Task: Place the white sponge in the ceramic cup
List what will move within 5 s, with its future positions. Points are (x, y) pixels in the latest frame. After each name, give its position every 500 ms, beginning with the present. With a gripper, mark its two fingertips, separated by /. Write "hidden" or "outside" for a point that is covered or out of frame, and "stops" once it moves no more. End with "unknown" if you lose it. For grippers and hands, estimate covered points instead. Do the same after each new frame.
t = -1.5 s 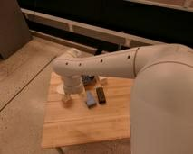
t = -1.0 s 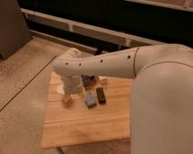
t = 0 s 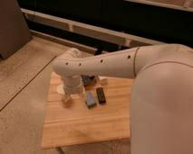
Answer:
robot's right gripper: (67, 101)/(86, 99) (67, 101)/(86, 99) (66, 96)/(84, 93) (65, 92)/(83, 86) (66, 93)/(83, 86) (82, 93)/(99, 90) (86, 94)/(101, 89) (80, 95)/(93, 87) (80, 96)/(92, 88) (84, 99)/(98, 93) (83, 98)/(96, 91)

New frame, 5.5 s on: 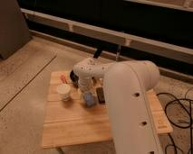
blue-gray sponge: (90, 99) (90, 99) (89, 92) (89, 85) (87, 80) (84, 77) (76, 72) (63, 72) (53, 77) (62, 78) (62, 79)
robot's right gripper: (80, 100)/(92, 93) (85, 98)/(93, 93) (88, 94)/(89, 93) (87, 80)/(88, 80) (82, 74)/(83, 74) (82, 72)/(83, 72) (74, 67)/(75, 66) (60, 64)/(61, 64) (47, 69)/(48, 68) (59, 71)/(60, 70) (59, 72)/(60, 72)

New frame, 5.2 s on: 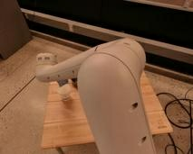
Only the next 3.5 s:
blue-gray sponge: (62, 80) (59, 82) (61, 83) (61, 83) (62, 83) (63, 84) (63, 85) (63, 86)
robot's right gripper: (58, 73)/(59, 72) (56, 75)/(57, 74) (57, 76)/(58, 76) (54, 78)/(60, 74) (51, 81)/(64, 71) stops

